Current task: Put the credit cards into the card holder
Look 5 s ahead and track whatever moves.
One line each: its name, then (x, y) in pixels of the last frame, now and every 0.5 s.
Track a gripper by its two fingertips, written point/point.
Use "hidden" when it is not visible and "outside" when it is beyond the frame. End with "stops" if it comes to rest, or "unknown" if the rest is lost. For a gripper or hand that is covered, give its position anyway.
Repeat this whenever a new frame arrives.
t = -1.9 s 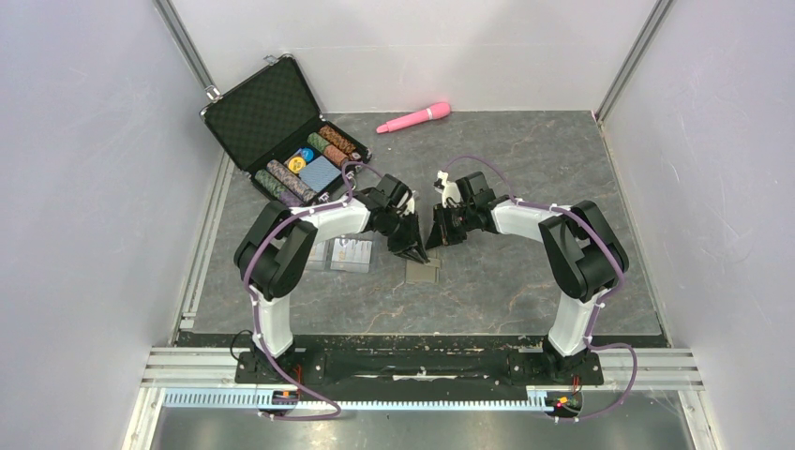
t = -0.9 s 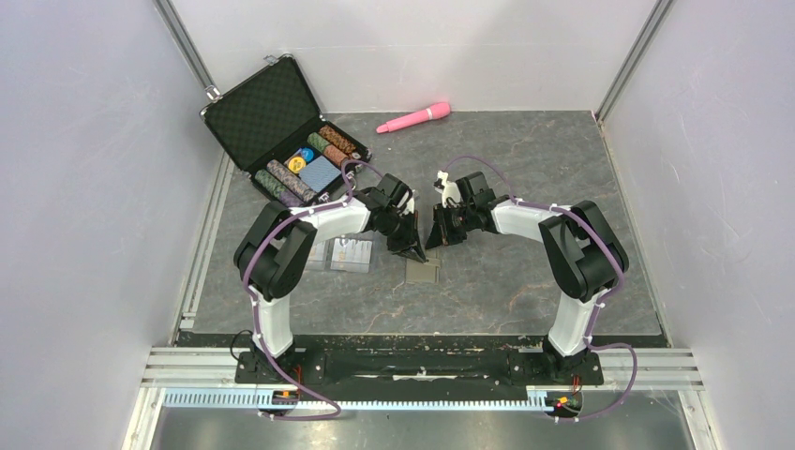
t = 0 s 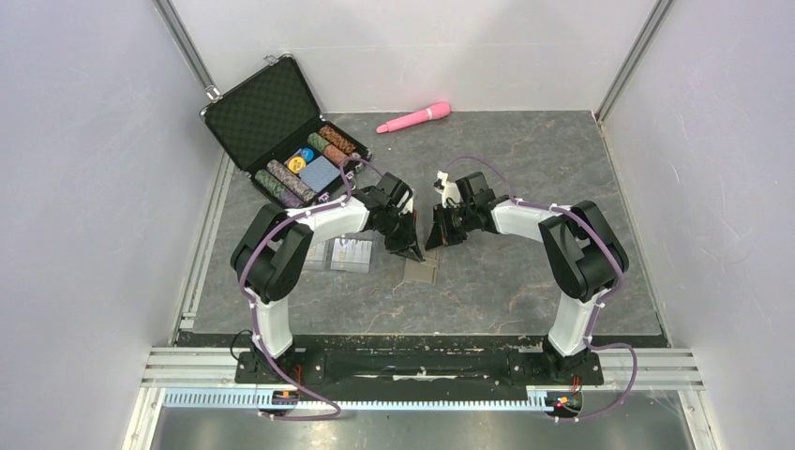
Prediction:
robot's right gripper: (427, 248)/(428, 248) (428, 250)/(428, 250) (429, 257)/(429, 257) (424, 262)/(424, 262) (425, 264)/(425, 264) (428, 256)/(428, 256) (426, 261)/(426, 261) (426, 261)/(426, 261) (426, 255)/(426, 255) stops

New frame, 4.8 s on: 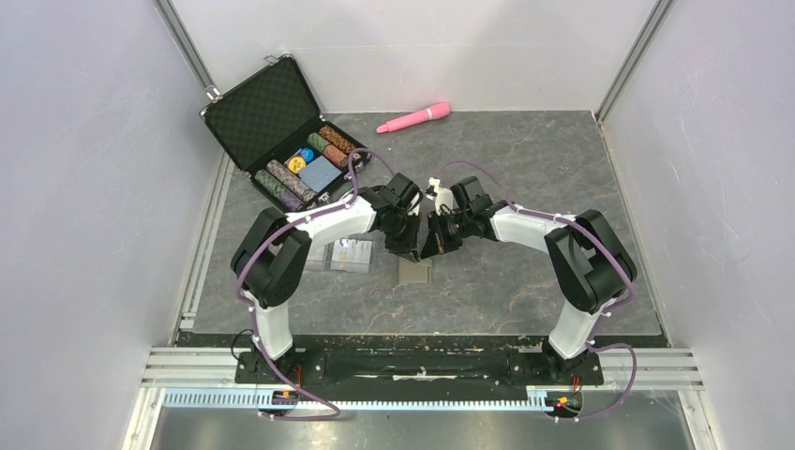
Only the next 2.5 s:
robot's left gripper: (417, 259)/(417, 259) (415, 262)/(415, 262) (414, 263)/(414, 263) (414, 263)/(414, 263) (405, 255)/(414, 255) (394, 251)/(422, 249)

